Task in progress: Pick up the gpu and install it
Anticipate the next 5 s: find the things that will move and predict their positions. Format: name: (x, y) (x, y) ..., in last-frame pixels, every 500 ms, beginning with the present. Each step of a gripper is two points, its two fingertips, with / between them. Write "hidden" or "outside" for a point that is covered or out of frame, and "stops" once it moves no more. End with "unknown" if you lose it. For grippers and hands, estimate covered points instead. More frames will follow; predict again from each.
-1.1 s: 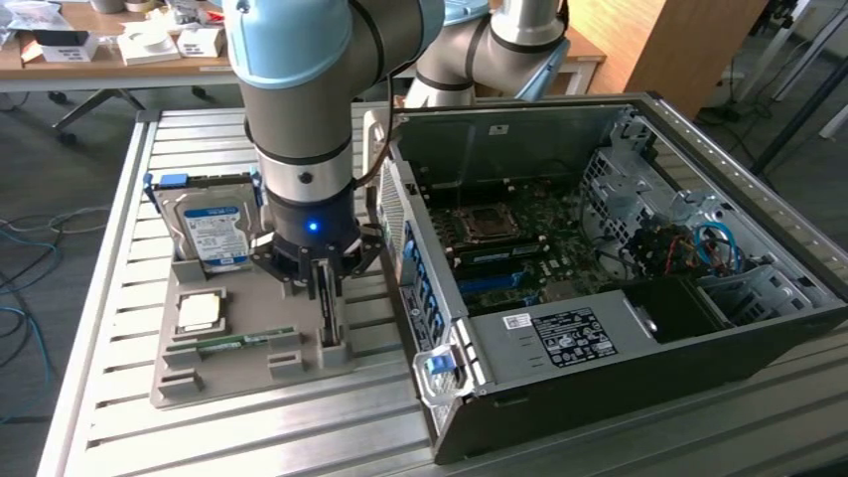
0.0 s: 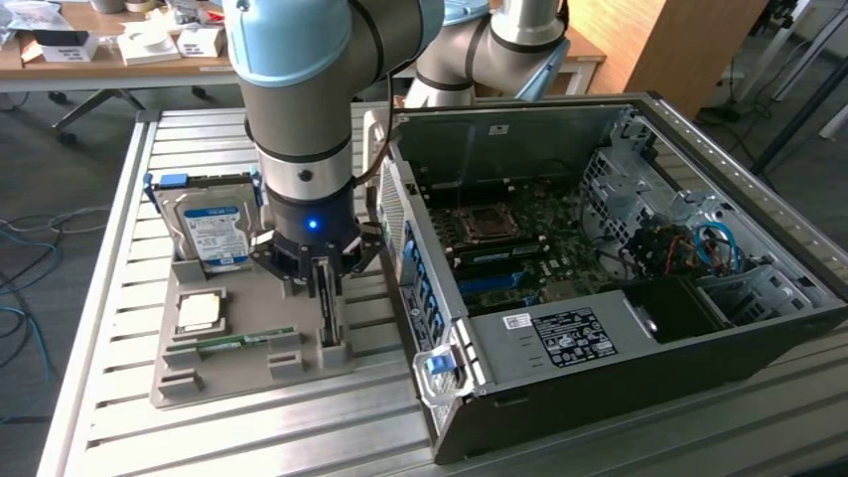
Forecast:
graphics card: (326, 299) (326, 299) (326, 299) (326, 299) (326, 299) (326, 299) (326, 299) (326, 297) (324, 278) (322, 257) (320, 241)
gripper: (340, 289)/(317, 292) (340, 289)/(317, 292) (339, 290)/(317, 292) (336, 290)/(321, 292) (336, 290)/(321, 292) (336, 290)/(321, 292) (335, 290)/(321, 292) (335, 289)/(321, 292) (334, 276)/(319, 278) (331, 247)/(315, 249) (330, 232)/(313, 235)

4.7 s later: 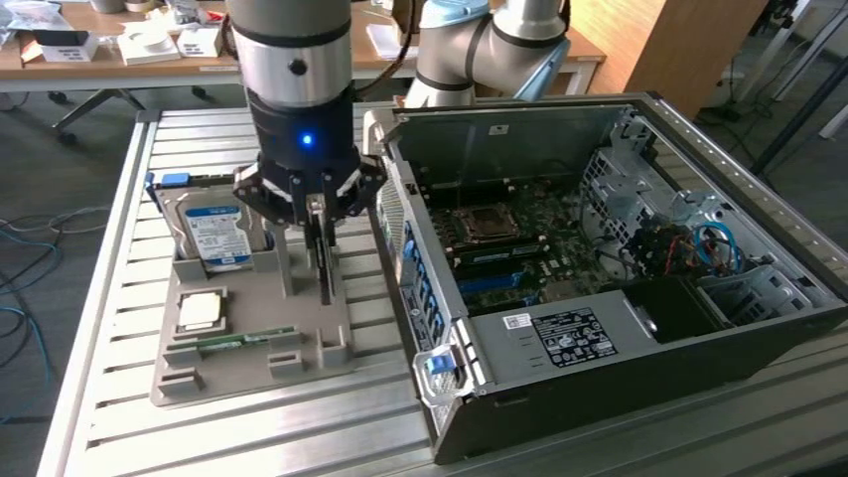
graphics card: (321, 250) (320, 235) (318, 218) (317, 200) (316, 186) (315, 172) (314, 158) (315, 147) (325, 146) (336, 145) (346, 144)
gripper: (331, 241)/(314, 244) (329, 226)/(312, 228) (328, 210)/(310, 212) (326, 193)/(308, 195) (325, 174)/(305, 176) (323, 159)/(303, 160) (322, 150)/(302, 152) (322, 141)/(301, 142) (321, 140)/(301, 142) (330, 140)/(309, 141) (348, 138)/(328, 140)

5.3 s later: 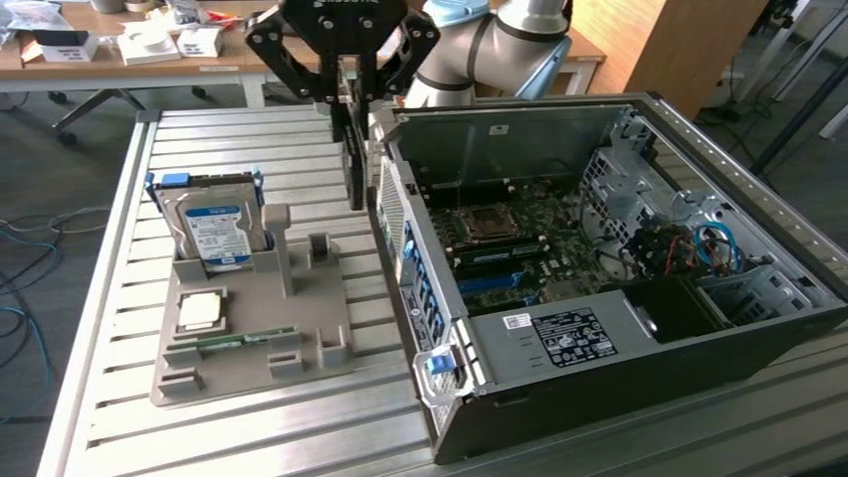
graphics card: (352, 143) (379, 140) (405, 138) (429, 136) (452, 135) (474, 133) (496, 131) (516, 130) (536, 128) (554, 127) (568, 125)
gripper: (360, 137)/(340, 139) (383, 135)/(364, 136) (409, 133)/(390, 134) (433, 130)/(415, 132) (457, 128)/(440, 130) (480, 126)/(463, 128) (503, 124)/(486, 126) (525, 122)/(508, 124) (546, 121)/(530, 122) (566, 119)/(551, 120) (583, 117)/(568, 119)

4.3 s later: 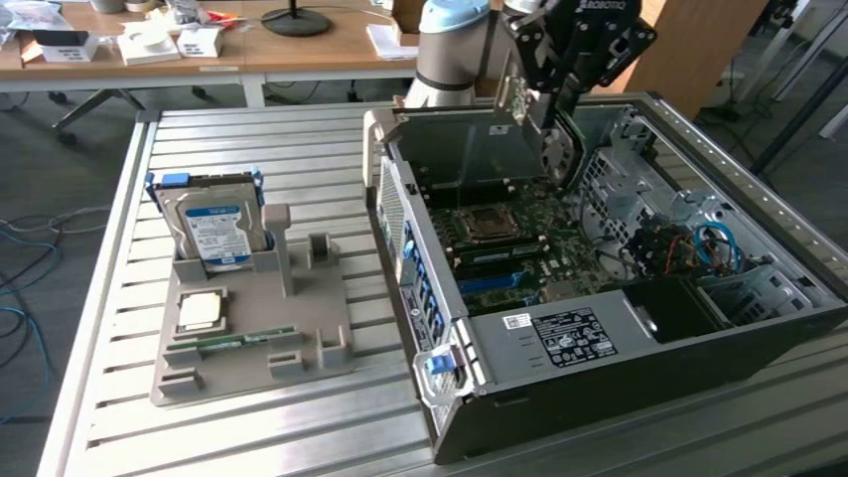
graphics card: (549, 127) (562, 126) (576, 125) (590, 123) (592, 127) (592, 131) (591, 135) (589, 139) (587, 143) stops
gripper: (558, 119)/(543, 121) (576, 118)/(561, 119) (592, 117)/(577, 118) (600, 116)/(586, 117) (609, 115)/(595, 116) (608, 117)/(594, 118) (605, 125)/(591, 126) (601, 133)/(587, 134) (598, 139)/(584, 141) stops

